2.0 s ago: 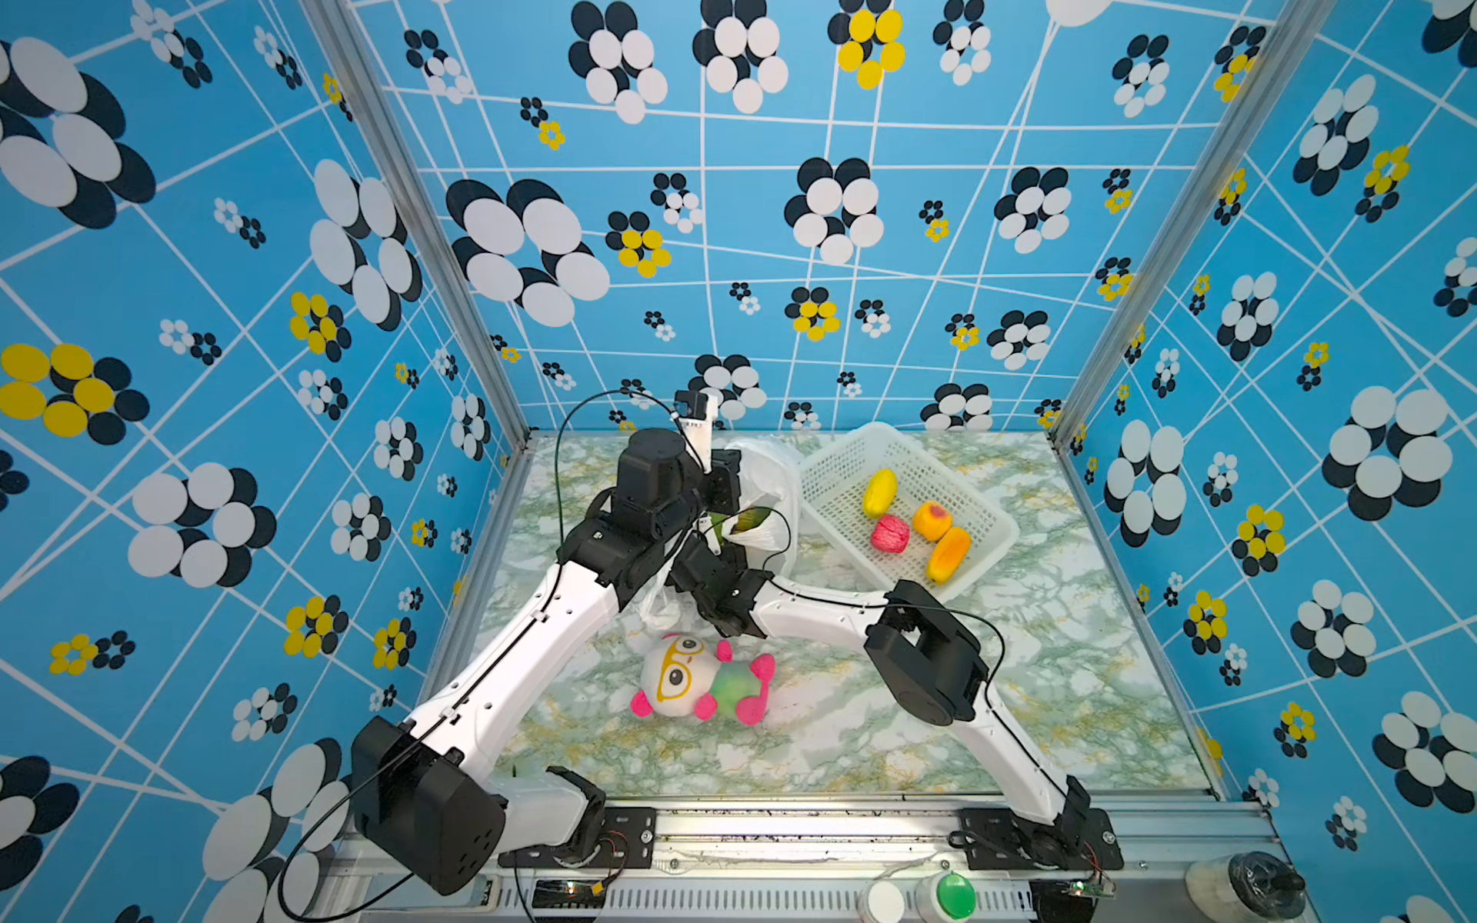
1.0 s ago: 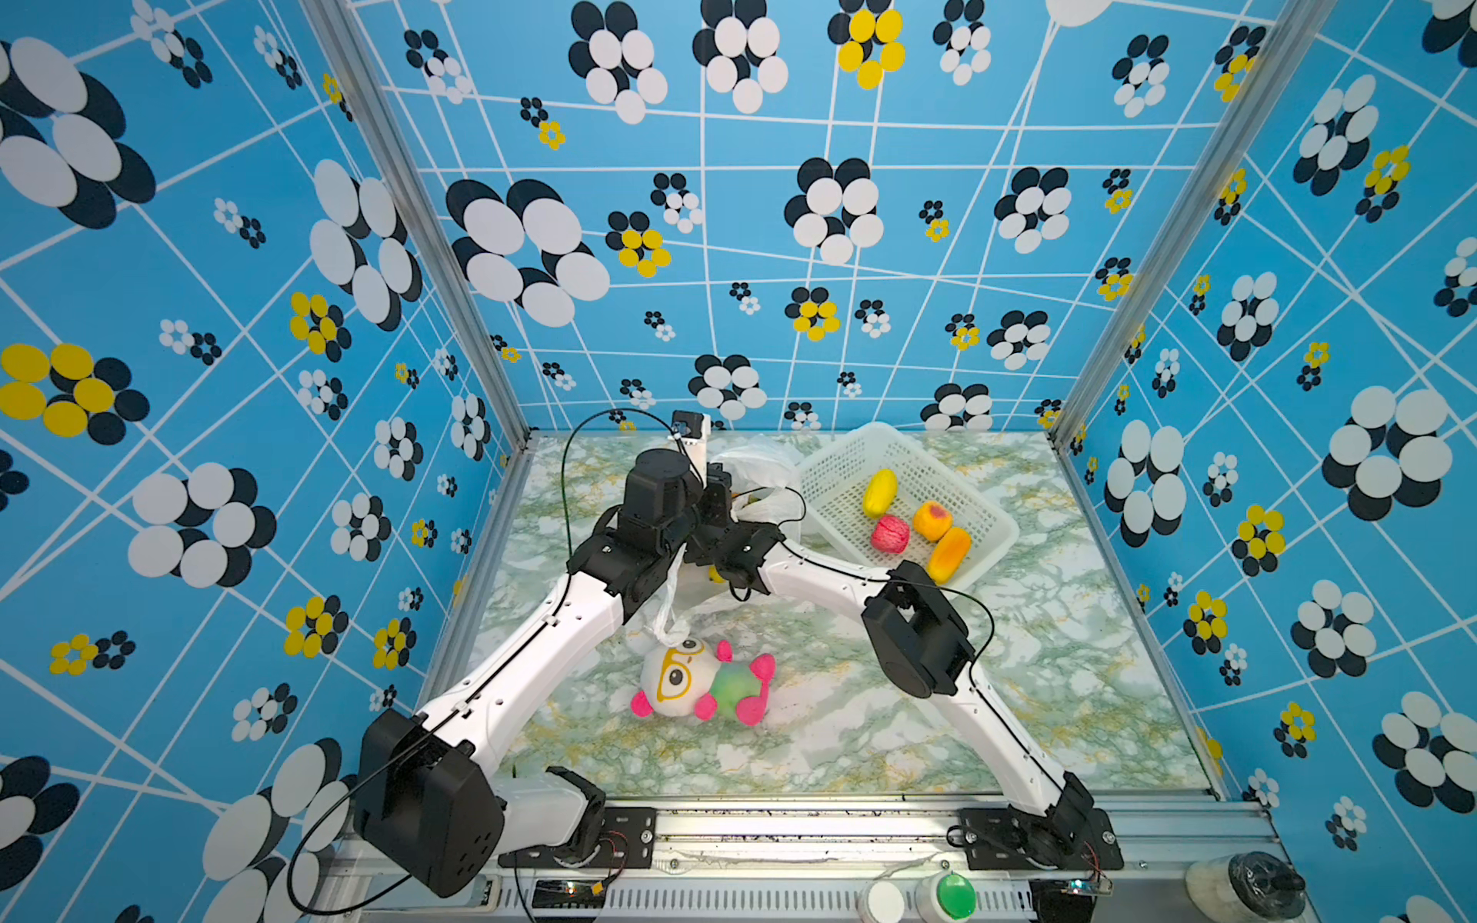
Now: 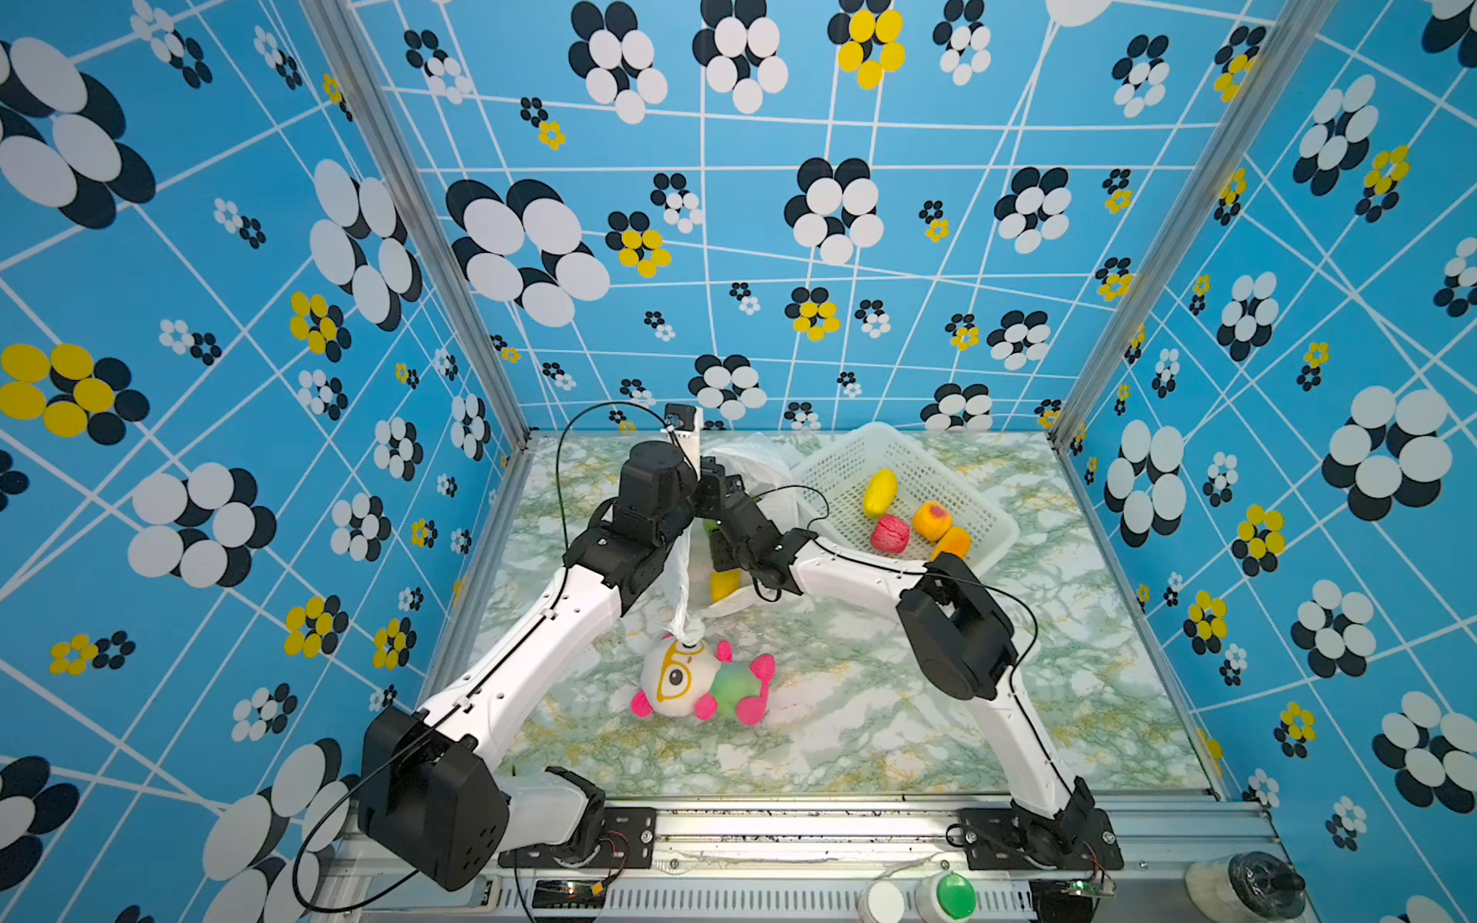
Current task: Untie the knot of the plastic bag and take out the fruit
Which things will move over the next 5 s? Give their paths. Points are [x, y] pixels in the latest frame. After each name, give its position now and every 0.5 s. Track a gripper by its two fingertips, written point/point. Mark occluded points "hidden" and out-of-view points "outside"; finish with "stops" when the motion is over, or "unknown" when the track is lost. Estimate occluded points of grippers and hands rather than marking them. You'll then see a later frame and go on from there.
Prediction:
round green fruit: [718, 521] [751, 504] [847, 496] [873, 524] [868, 537] [868, 543] [868, 545] hidden hidden hidden [877, 549]
robot's left gripper: [713, 456]/[713, 456] [676, 458]/[676, 458] [665, 465]/[665, 465] [667, 466]/[667, 466] [668, 467]/[668, 467] [667, 467]/[667, 467] [666, 467]/[666, 467] [674, 479]/[674, 479] [687, 495]/[687, 495] [689, 448]/[689, 448] [694, 452]/[694, 452]
robot's right gripper: [712, 539]/[735, 533] [731, 540]/[754, 529] [856, 505]/[880, 506] [866, 523]/[885, 529] [855, 524]/[887, 536] [866, 511]/[915, 528] [887, 494]/[933, 517] [739, 546]/[755, 534] [709, 592]/[715, 586] [722, 621]/[744, 597] [707, 580]/[752, 552]

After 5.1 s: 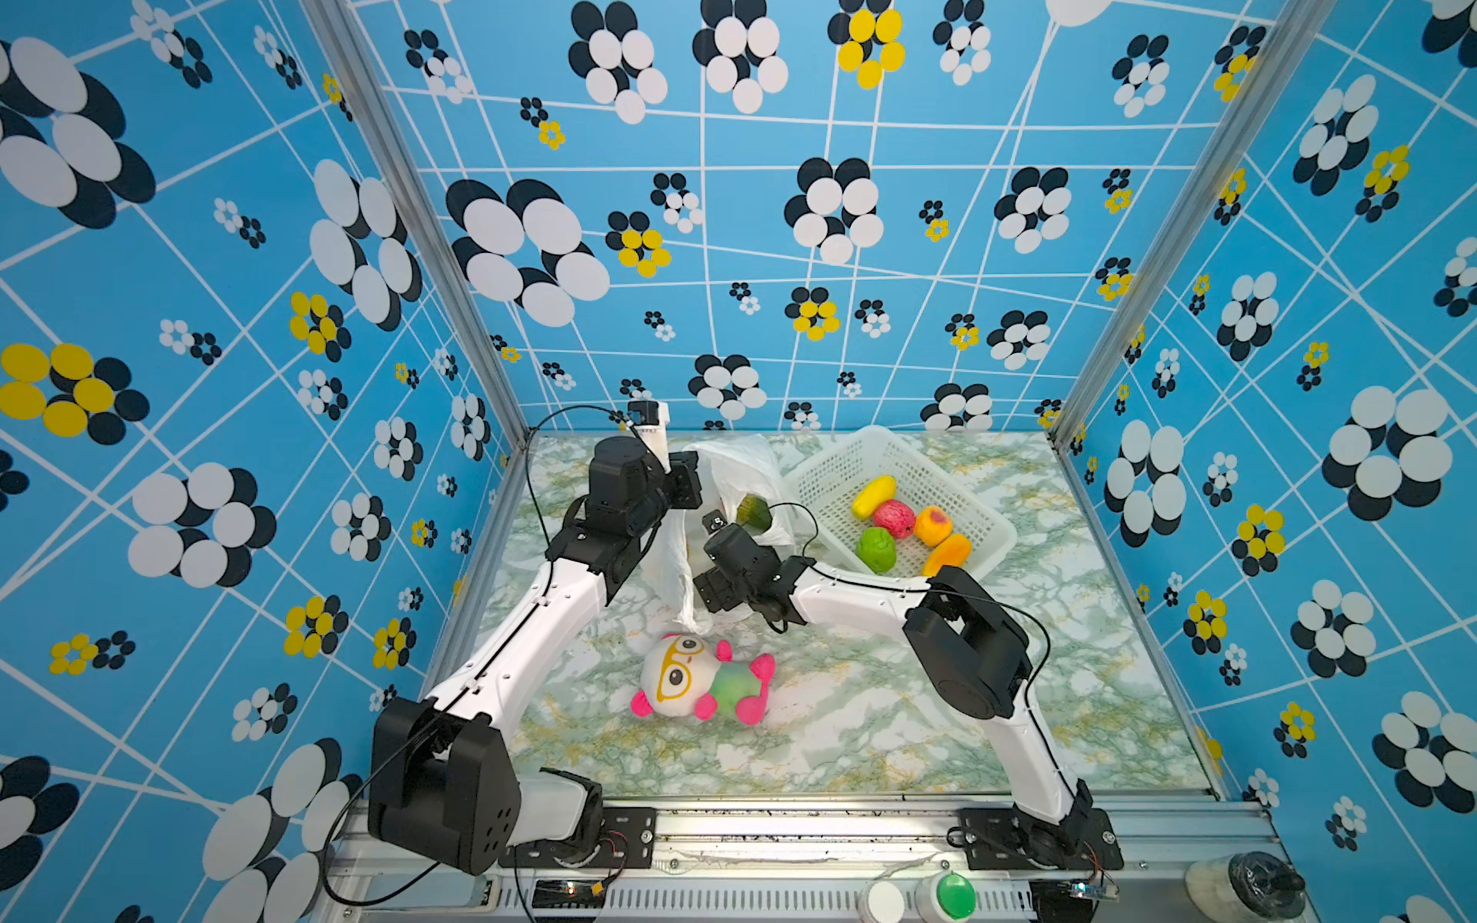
long yellow fruit: hidden hidden hidden [728, 548] [789, 519] [879, 489] hidden [902, 558] stops
robot's right gripper: [705, 581]/[750, 554] [712, 576]/[742, 563] [715, 575]/[733, 567] [724, 568]/[739, 560] [776, 544]/[791, 537] [890, 513]/[904, 518] [895, 541]/[911, 552] [891, 533]/[924, 554] [849, 517]/[879, 521] [696, 575]/[708, 563] [714, 566]/[725, 556]

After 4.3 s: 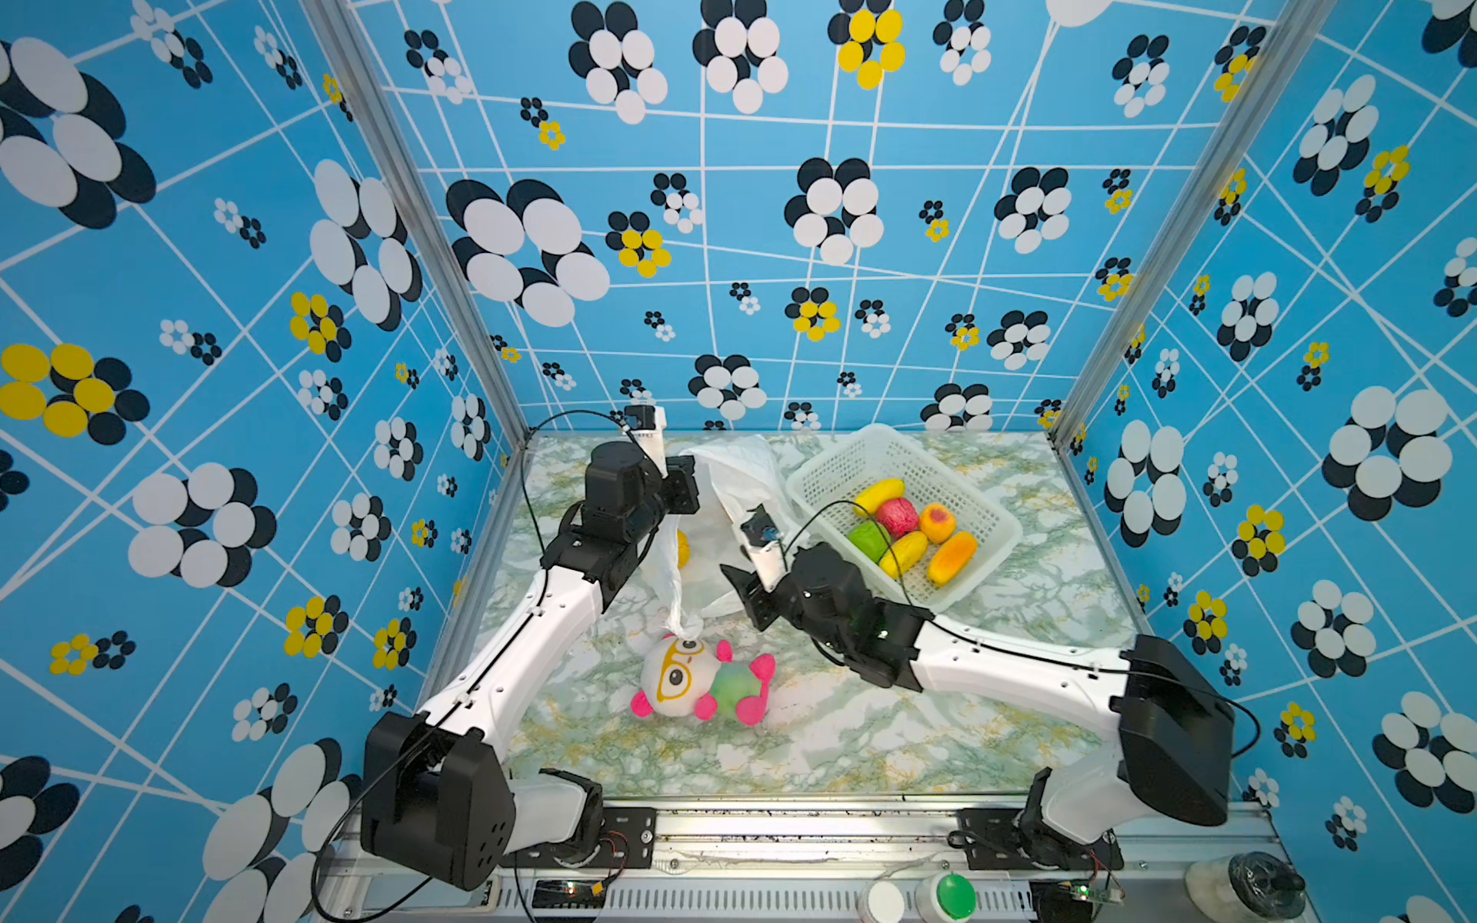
robot's left gripper: [692, 456]/[692, 456] [688, 456]/[688, 456] [691, 460]/[691, 460] [719, 470]/[719, 470] [722, 469]/[722, 469] [725, 471]/[725, 471] [725, 471]/[725, 471] [725, 471]/[725, 471] [724, 472]/[724, 472] [706, 460]/[706, 460] [676, 459]/[676, 459]
robot's right gripper: [723, 567]/[742, 550] [711, 582]/[722, 572] [714, 557]/[725, 548] [711, 543]/[733, 529] [737, 534]/[768, 513] [730, 541]/[763, 506] [713, 540]/[743, 504] [738, 531]/[758, 511] [744, 538]/[755, 528] [728, 544]/[740, 536] [742, 559]/[754, 550]

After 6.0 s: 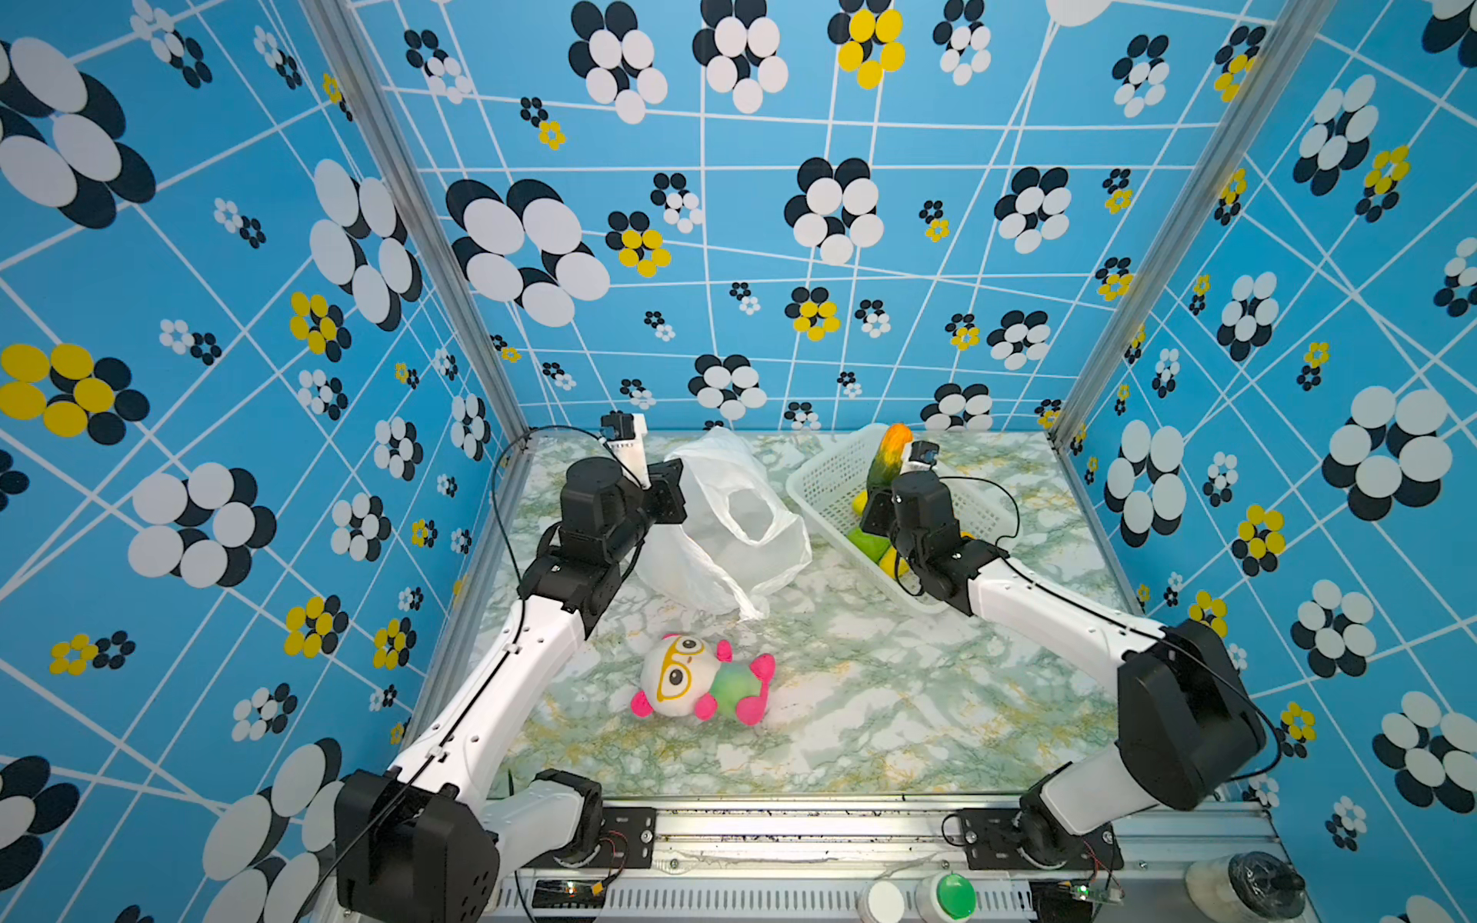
green and orange papaya: [889, 457] [856, 482] [840, 494] stops
round yellow-orange fruit: hidden hidden hidden hidden [688, 554] [678, 550] hidden hidden hidden hidden [708, 525]
robot's right gripper: [870, 490]/[884, 493] [840, 502]/[851, 507] [825, 497]/[854, 511] [779, 521]/[798, 516] [705, 580]/[721, 568] [654, 568]/[677, 556] [664, 560]/[700, 548] [656, 552]/[705, 535] [667, 547]/[702, 538] [684, 552]/[709, 545] [698, 543]/[724, 536]

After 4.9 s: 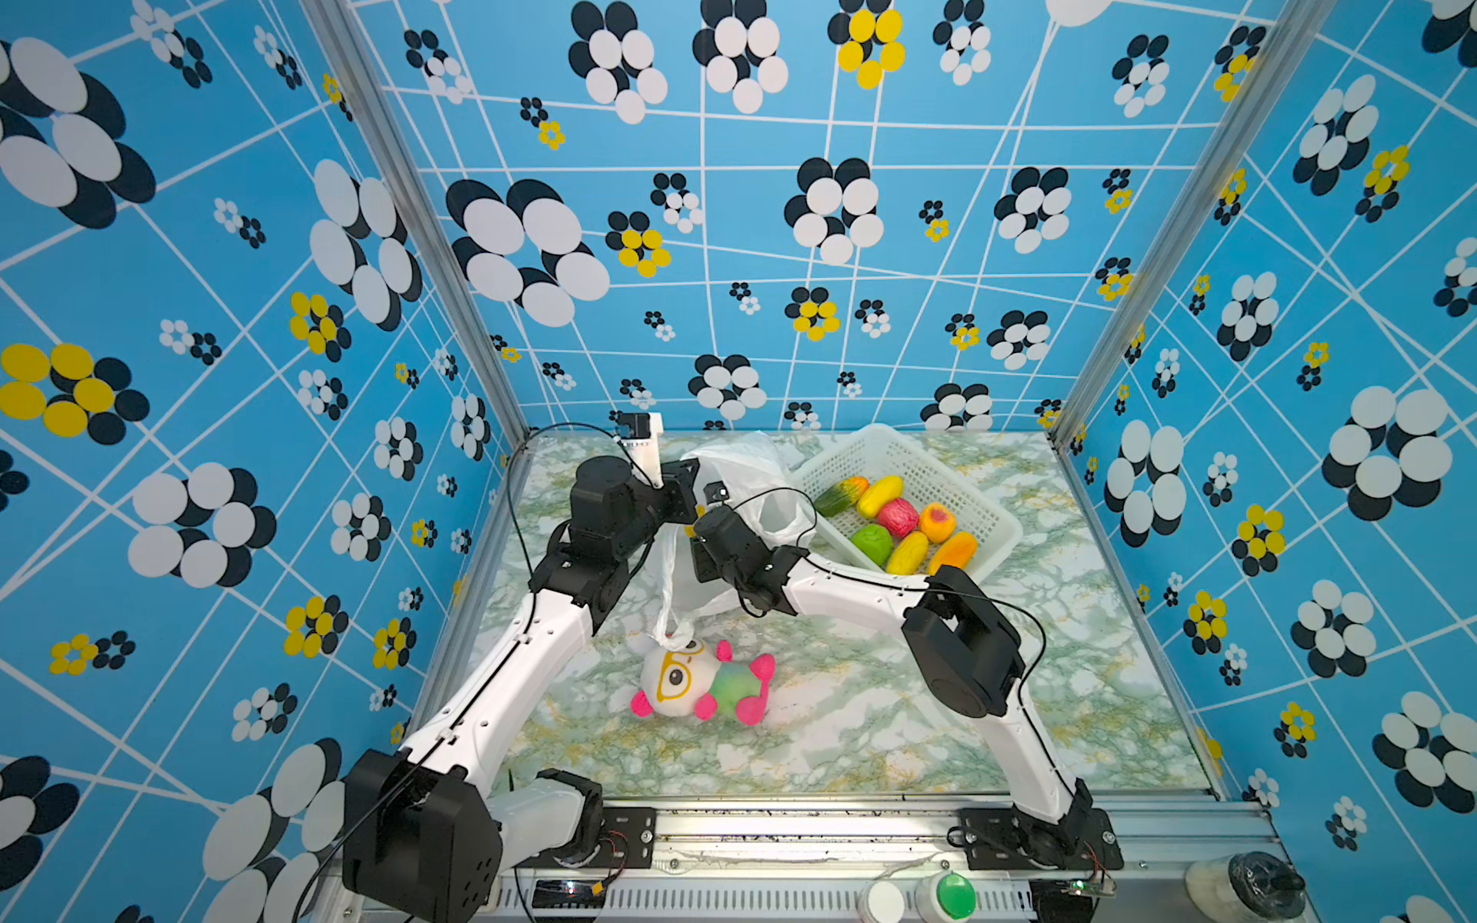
white plastic bag: [715, 526] [718, 525] [720, 524] [720, 524] [720, 524] [720, 524] [718, 524] [717, 505] [718, 478] [710, 496] [703, 496]
round yellow-orange fruit: [704, 524] [724, 531] [777, 520] [865, 488] [886, 485] hidden hidden [840, 525] stops
robot's left gripper: [696, 459]/[696, 459] [691, 462]/[691, 462] [689, 461]/[689, 461] [689, 461]/[689, 461] [689, 461]/[689, 461] [689, 461]/[689, 461] [688, 461]/[688, 461] [702, 428]/[702, 428] [730, 422]/[730, 422] [718, 454]/[718, 454] [631, 441]/[691, 437]
robot's right gripper: [693, 543]/[720, 536] [710, 561]/[734, 549] [755, 540]/[782, 525] [857, 501]/[885, 503] [853, 499]/[879, 505] [842, 509]/[867, 515] [835, 511]/[872, 521] [839, 502]/[884, 509] [829, 501]/[871, 501] [842, 489]/[890, 491] [943, 476]/[1002, 499]

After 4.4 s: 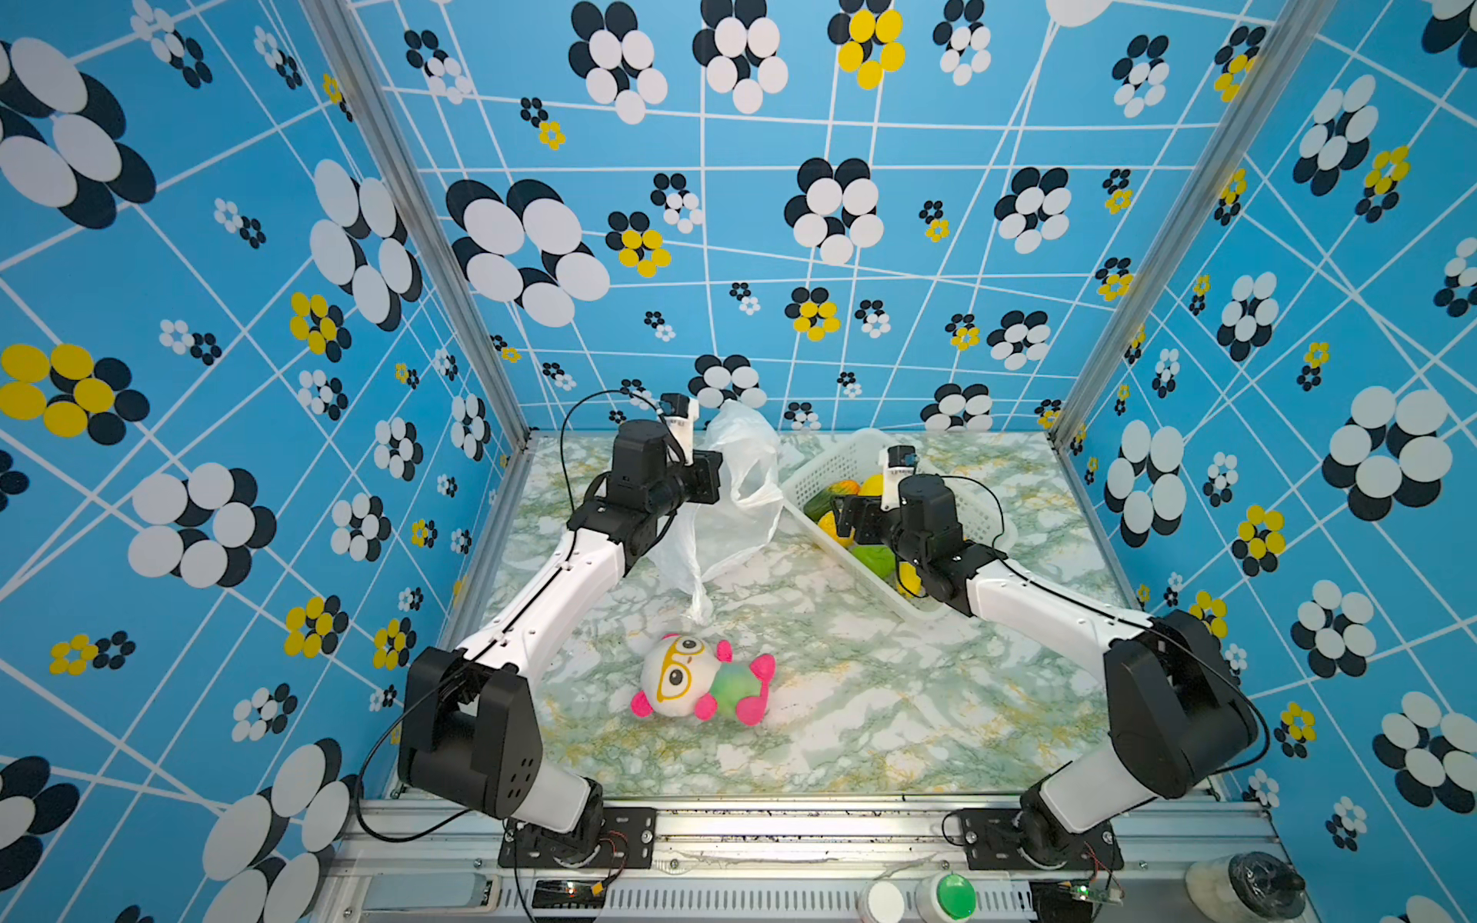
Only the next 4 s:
white plastic bag: [711, 496] [704, 496] [699, 496] [699, 496] [696, 496] [682, 493] [666, 488] stops
white plastic basket: [895, 521] [895, 521] [895, 521] [895, 521] [889, 520] [873, 514] stops
round green fruit: [872, 558] [872, 558] [872, 558] [872, 558] [867, 555] [850, 545] [838, 539] stops
long yellow fruit: [912, 565] [912, 565] [912, 565] [912, 565] [905, 563] [885, 557] stops
green and orange papaya: [831, 498] [831, 498] [831, 498] [831, 498] [825, 497] [811, 491] stops
round yellow-orange fruit: [835, 526] [835, 526] [835, 526] [835, 526] [829, 523] [814, 517] stops
red apple: hidden hidden [893, 524] [893, 524] [887, 522] [871, 515] stops
small orange peach: hidden hidden [932, 526] [932, 526] [926, 524] [910, 520] stops
orange mango: hidden hidden [946, 561] [946, 561] [941, 559] [927, 554] stops
robot's left gripper: [719, 454]/[719, 454] [657, 444]/[713, 441] [534, 528]/[603, 514] [523, 594]/[585, 572] [525, 598]/[581, 575] [552, 563]/[607, 549] [580, 556]/[634, 553] stops
robot's right gripper: [832, 499]/[877, 499] [922, 470]/[980, 489] [1060, 510]/[1124, 550] [1062, 569]/[1120, 608] [1025, 565]/[1080, 595] [971, 560]/[1027, 570] stops

